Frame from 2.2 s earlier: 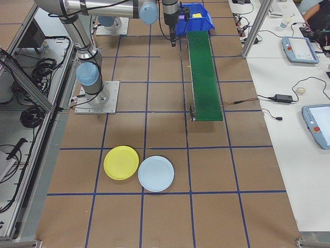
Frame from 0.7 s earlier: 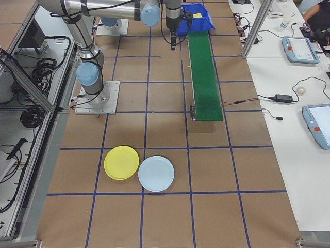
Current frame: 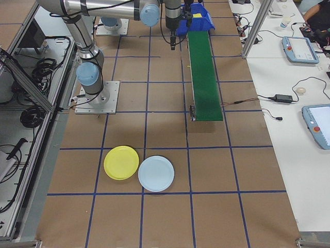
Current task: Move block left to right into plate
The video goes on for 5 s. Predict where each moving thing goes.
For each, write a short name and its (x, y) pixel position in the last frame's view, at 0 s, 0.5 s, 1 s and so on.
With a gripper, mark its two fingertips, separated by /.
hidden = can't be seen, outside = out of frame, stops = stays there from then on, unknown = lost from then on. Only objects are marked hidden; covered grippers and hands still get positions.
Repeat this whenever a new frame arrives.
purple block: hidden hidden hidden (191, 2) (193, 12) (195, 22) (197, 32) (198, 35) (198, 37) (198, 40) (199, 44)
left gripper: (173, 50)/(173, 47) (173, 50)/(173, 47) (173, 50)/(173, 47) (173, 50)/(173, 47) (174, 50)/(174, 47) (176, 50)/(176, 47) (177, 51)/(177, 47) (191, 54)/(191, 50) (205, 58)/(204, 54) (204, 59)/(204, 55) (204, 60)/(203, 56)
right gripper: (188, 17)/(187, 12) (188, 20)/(187, 16) (190, 12)/(190, 9) (193, 3)/(192, 0) (195, 12)/(194, 9) (197, 22)/(196, 18) (198, 31)/(198, 27) outside outside outside (200, 18)/(200, 13)

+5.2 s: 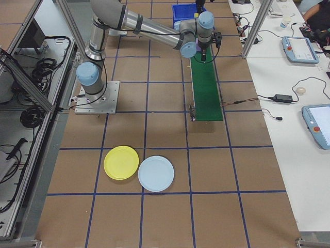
purple block: (199, 45) (200, 48) (200, 51) (201, 54) (202, 58) (203, 63) (204, 67) (204, 93) (204, 120) (188, 140) (172, 160)
yellow block: (197, 17) (196, 17) (196, 17) (195, 18) hidden hidden hidden hidden (198, 38) (198, 41) (199, 44)
left gripper: (204, 61)/(203, 57) (204, 61)/(203, 57) (204, 62)/(204, 57) (205, 62)/(204, 57) (206, 65)/(205, 60) (206, 68)/(206, 62) (207, 71)/(206, 65) (208, 96)/(205, 90) (208, 121)/(204, 116) (192, 141)/(188, 135) (176, 160)/(172, 154)
right gripper: (200, 18)/(200, 13) (199, 18)/(198, 14) (197, 19)/(197, 15) (195, 20)/(195, 15) (196, 22)/(196, 18) (197, 24)/(197, 20) (198, 26)/(198, 22) outside outside outside outside

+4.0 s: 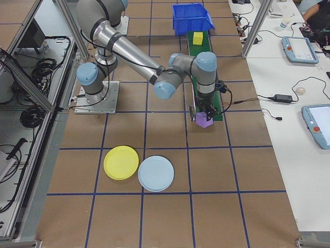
purple block: (204, 120) (188, 140) (172, 159) (160, 174) stops
yellow block: (198, 38) (198, 41) (199, 44) (199, 47) (200, 51) (200, 54) (201, 58) (201, 61) (201, 65) (202, 68) (204, 75)
left gripper: (209, 121)/(204, 115) (193, 140)/(188, 135) (176, 159)/(172, 154) (168, 165)/(164, 160) (183, 131)/(181, 126) (198, 98)/(197, 92) (209, 71)/(209, 66) (206, 72)/(205, 66) (204, 73)/(204, 67) (203, 74)/(203, 68) (205, 78)/(205, 72)

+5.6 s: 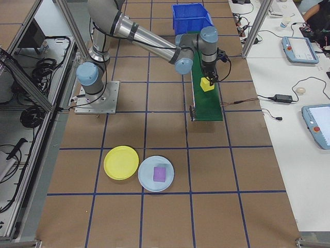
yellow block: (207, 84) (189, 117) (169, 148) (138, 154) (120, 158) stops
left gripper: (212, 85)/(208, 80) (194, 118)/(190, 112) (175, 150)/(171, 143) (143, 159)/(141, 151) (126, 164)/(126, 157) (133, 164)/(132, 157) (145, 141)/(144, 135) (163, 97)/(163, 92) (180, 53)/(181, 50) (180, 52)/(181, 48) (180, 50)/(181, 47)

